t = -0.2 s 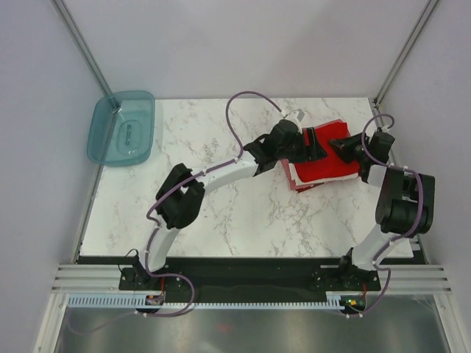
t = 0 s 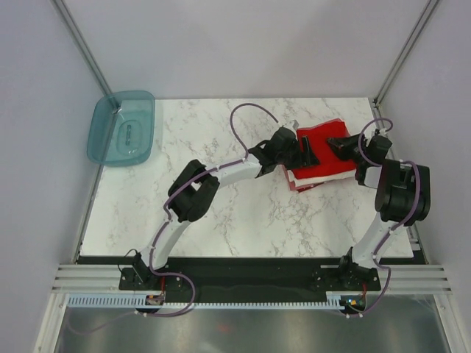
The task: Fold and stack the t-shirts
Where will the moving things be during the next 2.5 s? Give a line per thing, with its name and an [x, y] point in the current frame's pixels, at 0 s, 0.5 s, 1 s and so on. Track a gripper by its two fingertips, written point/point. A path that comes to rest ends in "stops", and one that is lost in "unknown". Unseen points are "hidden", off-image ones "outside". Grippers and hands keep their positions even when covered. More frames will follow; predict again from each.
robot's left gripper: [304, 165]/[318, 162] [291, 152]/[307, 149] [256, 161]/[273, 156] [212, 160]/[232, 155] [199, 174]/[220, 170] [194, 174]/[215, 171]
robot's right gripper: [327, 140]/[328, 141] [330, 124]/[331, 126] [325, 154]/[326, 158] [320, 136]/[322, 138] [300, 160]/[301, 162] [286, 146]/[303, 148]

